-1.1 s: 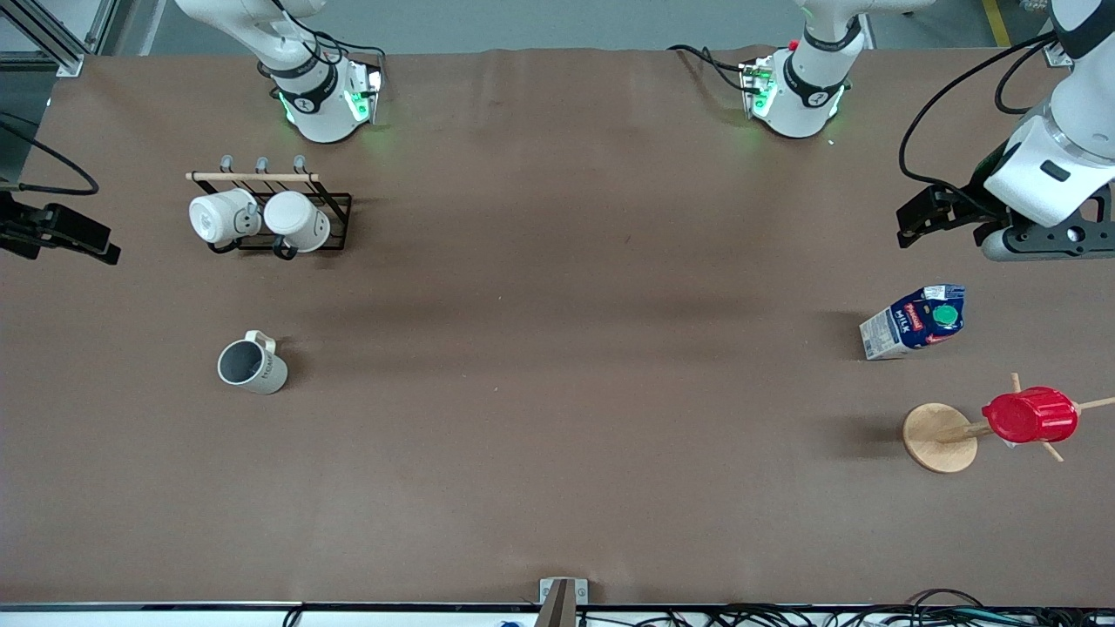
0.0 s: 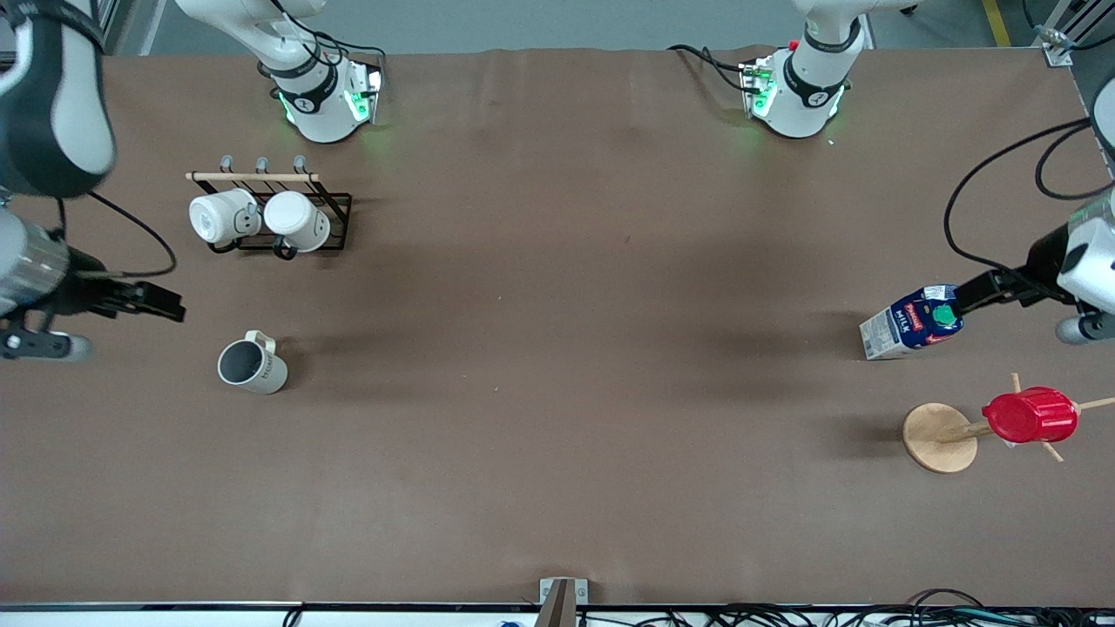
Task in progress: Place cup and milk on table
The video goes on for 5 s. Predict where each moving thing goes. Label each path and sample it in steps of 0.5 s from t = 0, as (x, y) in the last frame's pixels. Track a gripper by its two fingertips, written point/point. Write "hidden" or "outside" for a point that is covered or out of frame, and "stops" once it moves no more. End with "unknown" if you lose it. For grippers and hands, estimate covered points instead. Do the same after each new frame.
grey mug: (253, 362) (253, 362) (253, 362) (253, 362) (259, 358) (270, 352) (402, 327) (515, 313) (554, 308) stops
blue and white milk carton: (913, 322) (913, 322) (913, 322) (913, 322) (913, 322) (913, 322) (913, 322) (913, 321) (868, 327) (747, 329) (663, 310)
robot's left gripper: (957, 312)/(1018, 303) (950, 351)/(1004, 339) (932, 349)/(983, 337) (919, 340)/(971, 331) (920, 337)/(973, 328) (912, 327)/(963, 318) (917, 322)/(961, 314) (931, 319)/(955, 315) (881, 321)/(907, 322) (751, 317)/(776, 320) (654, 290)/(678, 292)
robot's right gripper: (117, 311)/(179, 314) (151, 357)/(205, 355) (193, 364)/(241, 361) (208, 369)/(242, 368) (228, 370)/(230, 370) (240, 360)/(242, 360) (377, 329)/(380, 329) (496, 312)/(498, 313) (532, 307)/(534, 307) (531, 306)/(540, 307) (493, 305)/(536, 314)

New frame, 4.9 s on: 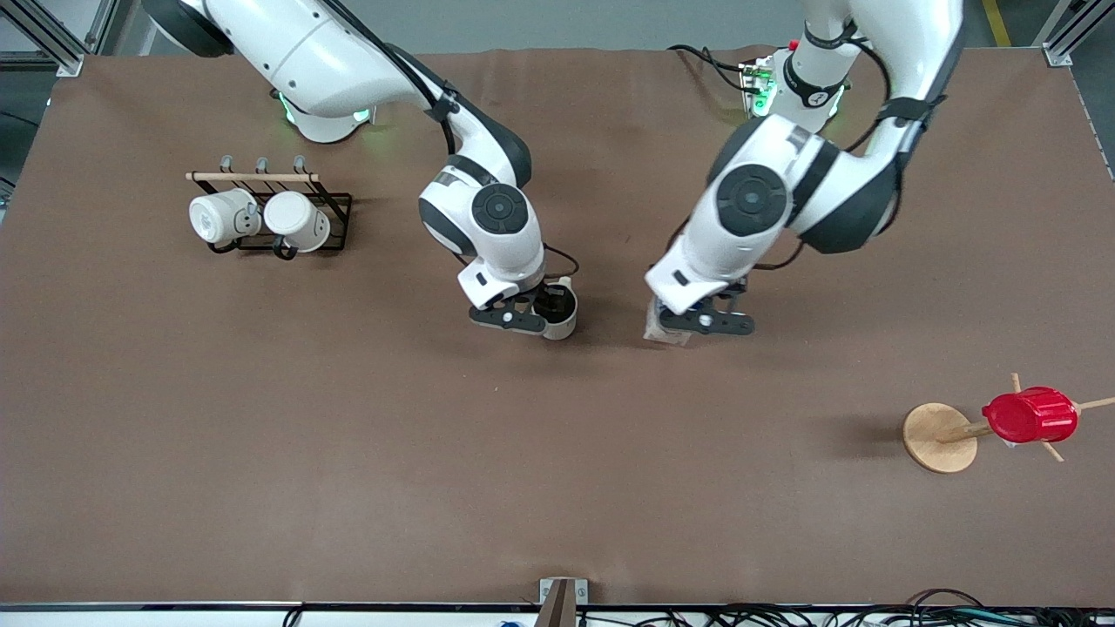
blue and white milk carton: (672, 310) (631, 308) (617, 306) stops
robot's left gripper: (673, 294)/(697, 296) (625, 294)/(649, 295) (602, 290)/(625, 291) (603, 298)/(626, 299) (599, 302)/(630, 303) (617, 286)/(677, 282) (742, 293)/(804, 286) (817, 286)/(879, 285) (900, 274)/(966, 272) (919, 238)/(986, 235) (913, 239)/(981, 237)
robot's right gripper: (512, 305)/(547, 311) (372, 297)/(428, 316) (139, 273)/(206, 284) (49, 247)/(123, 253) (52, 241)/(125, 248) stops

